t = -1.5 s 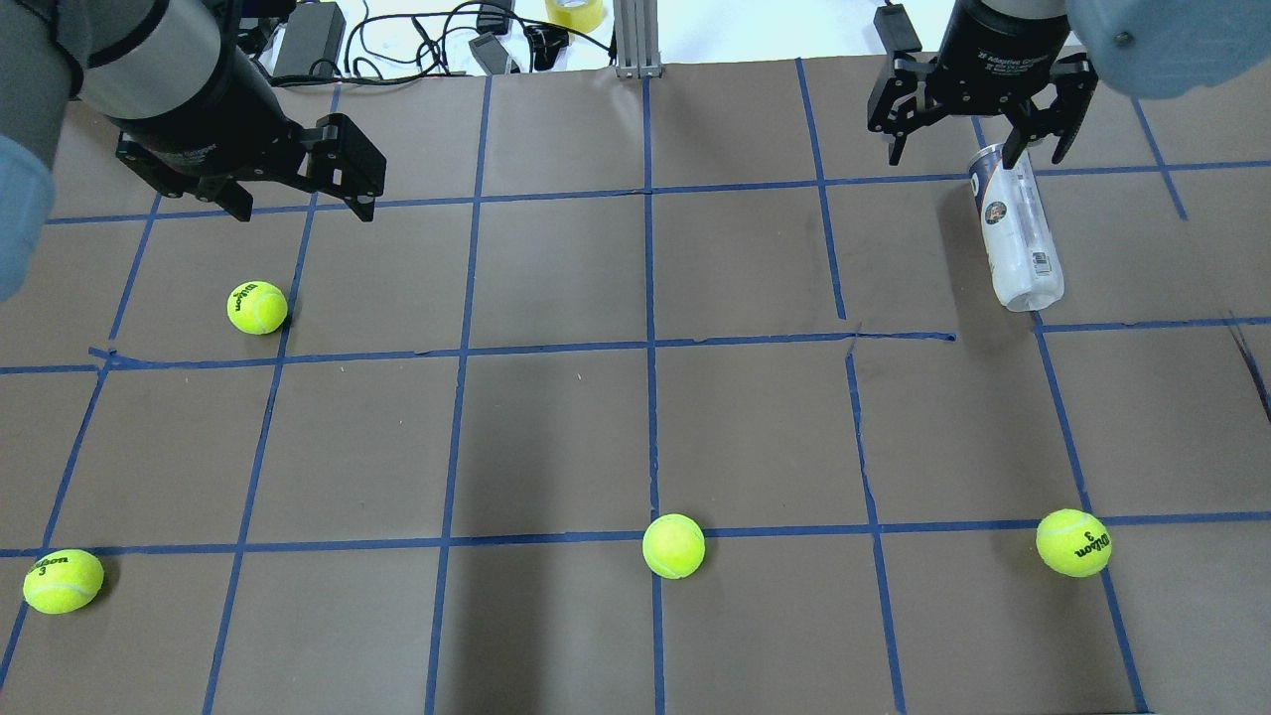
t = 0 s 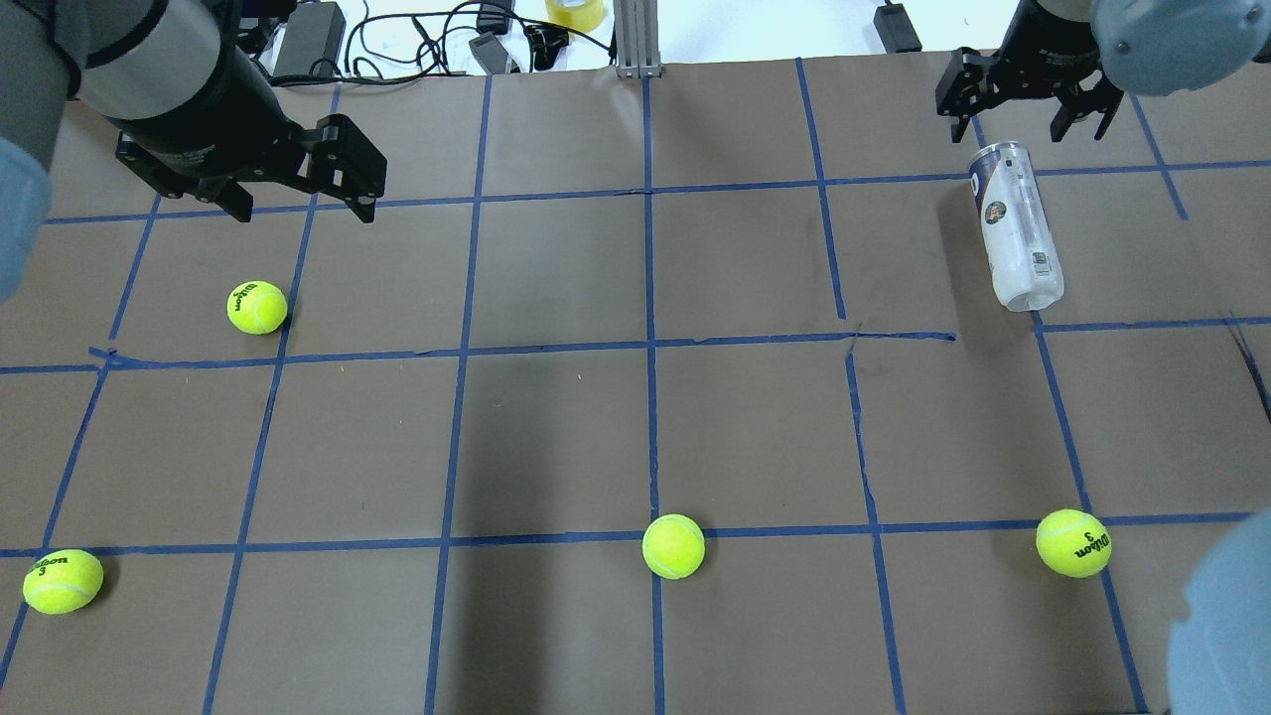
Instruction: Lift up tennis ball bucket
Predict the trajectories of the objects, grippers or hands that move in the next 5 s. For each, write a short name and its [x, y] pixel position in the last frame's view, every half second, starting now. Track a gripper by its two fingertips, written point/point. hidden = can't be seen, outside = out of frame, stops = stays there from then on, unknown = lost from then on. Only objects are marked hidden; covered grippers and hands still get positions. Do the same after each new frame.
white and blue tennis ball can: [1017, 226] [1017, 226] [1017, 226] [1017, 228] [1017, 232] [1018, 229] [1014, 225] [967, 217] [878, 217] [790, 239] [701, 260]
robot's right gripper: [960, 135]/[1052, 135] [976, 130]/[1053, 132] [976, 153]/[1047, 152] [965, 174]/[1030, 171] [964, 182]/[1024, 177] [966, 186]/[1017, 181] [965, 169]/[1016, 164] [910, 164]/[956, 155] [800, 165]/[841, 143] [695, 195]/[726, 156] [614, 257]/[633, 210]

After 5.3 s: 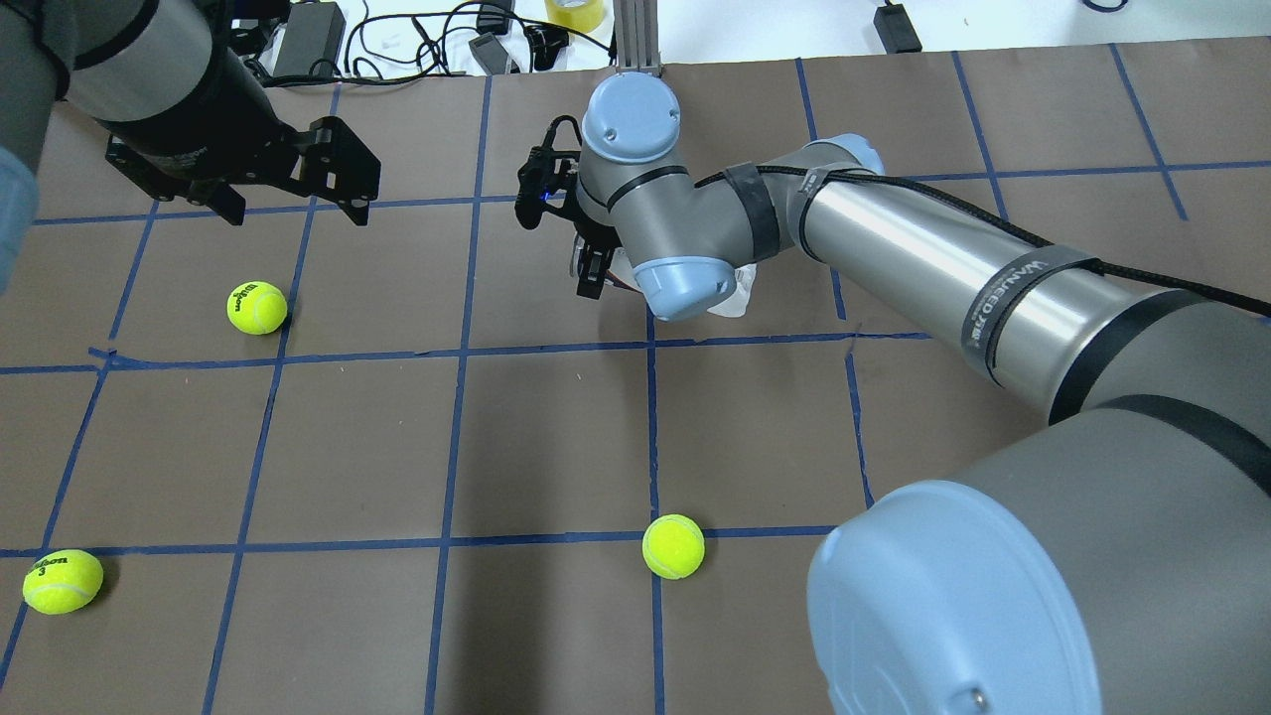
white and blue tennis ball can: [665, 278] [613, 303] [590, 314] [563, 323] stops
robot's left gripper: [248, 216]/[360, 214] [247, 217]/[359, 215] [247, 217]/[359, 216] [246, 217]/[359, 216] [247, 217]/[359, 216] [249, 217]/[360, 216] [256, 220]/[366, 220] [272, 238]/[378, 236] [360, 250]/[448, 243] [415, 258]/[481, 249] [437, 270]/[490, 253]
robot's right gripper: [591, 283]/[603, 235] [541, 319]/[546, 269] [519, 337]/[522, 287] [487, 349]/[491, 299] [487, 351]/[490, 286] [492, 331]/[495, 265] [542, 262]/[553, 196] [633, 184]/[655, 119] [723, 140]/[762, 79] [787, 123]/[851, 72] [856, 128]/[943, 93]

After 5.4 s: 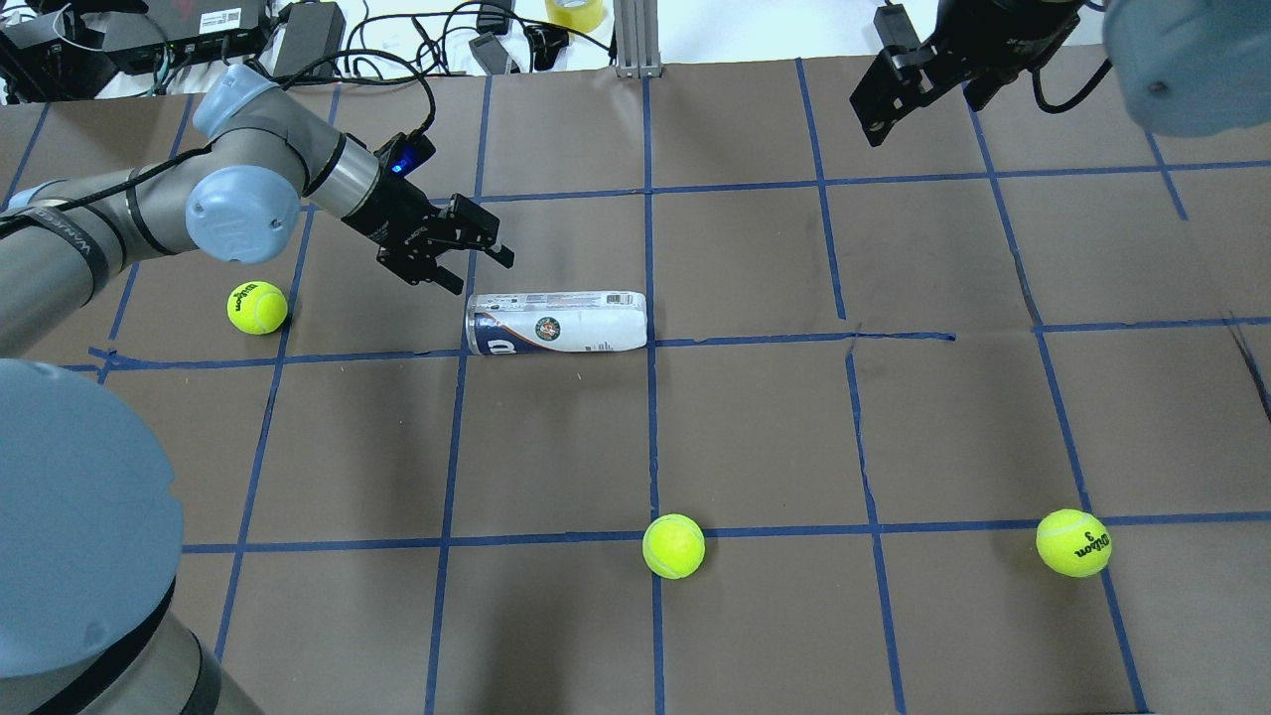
white and blue tennis ball can: [556, 322] [556, 322] [556, 322] [556, 322] [556, 322] [559, 321] [564, 315] [562, 292] [554, 244] [543, 216] [524, 221]
robot's left gripper: [464, 288]/[510, 263] [470, 315]/[515, 285] [466, 321]/[507, 284] [458, 332]/[492, 293] [487, 322]/[515, 279] [500, 322]/[528, 283] [516, 302]/[521, 295] [524, 265]/[524, 265] [548, 203]/[548, 203] [528, 177]/[528, 177] [530, 196]/[530, 196]
robot's right gripper: [873, 136]/[966, 105] [878, 143]/[977, 122] [879, 145]/[979, 125] [879, 143]/[979, 123] [879, 146]/[979, 127] [879, 147]/[979, 129] [879, 148]/[979, 130] [880, 152]/[980, 133] stops

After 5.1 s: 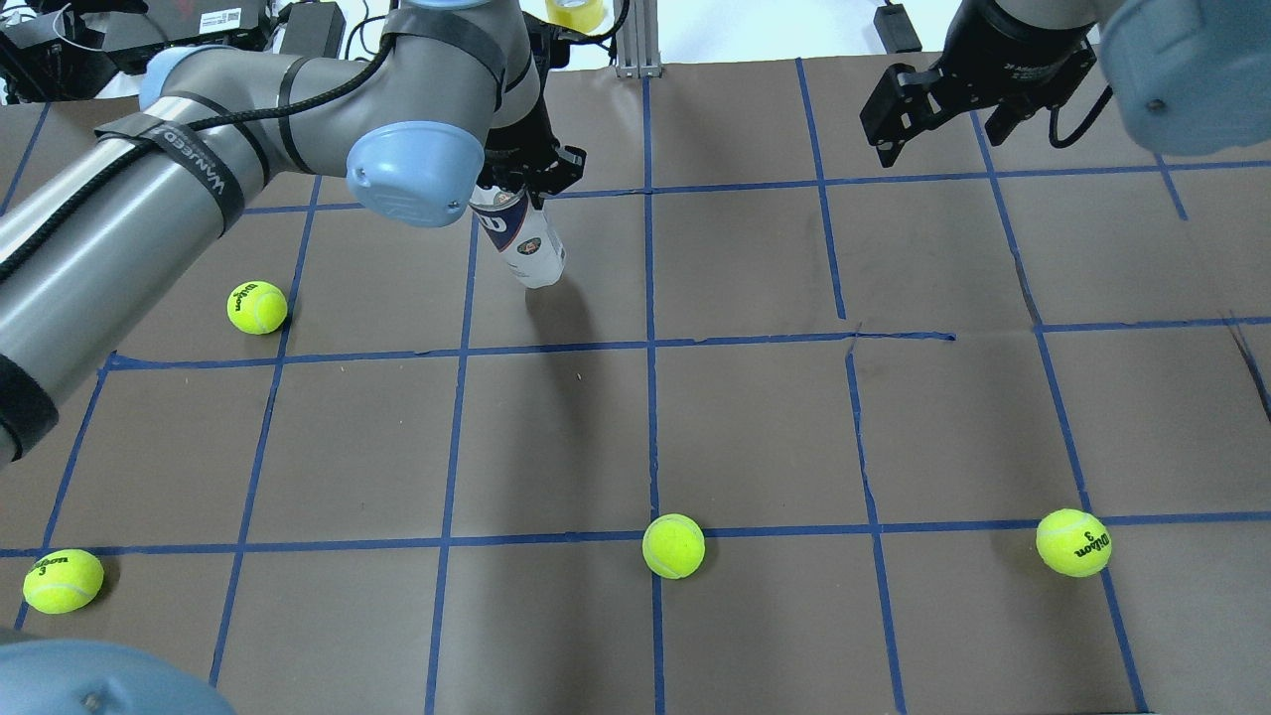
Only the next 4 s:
robot's left gripper: [534, 202]/[534, 202] [540, 211]/[548, 211] [515, 182]/[575, 191] [449, 172]/[546, 188] [333, 243]/[442, 256] [256, 224]/[370, 222] [267, 234]/[379, 231] stops

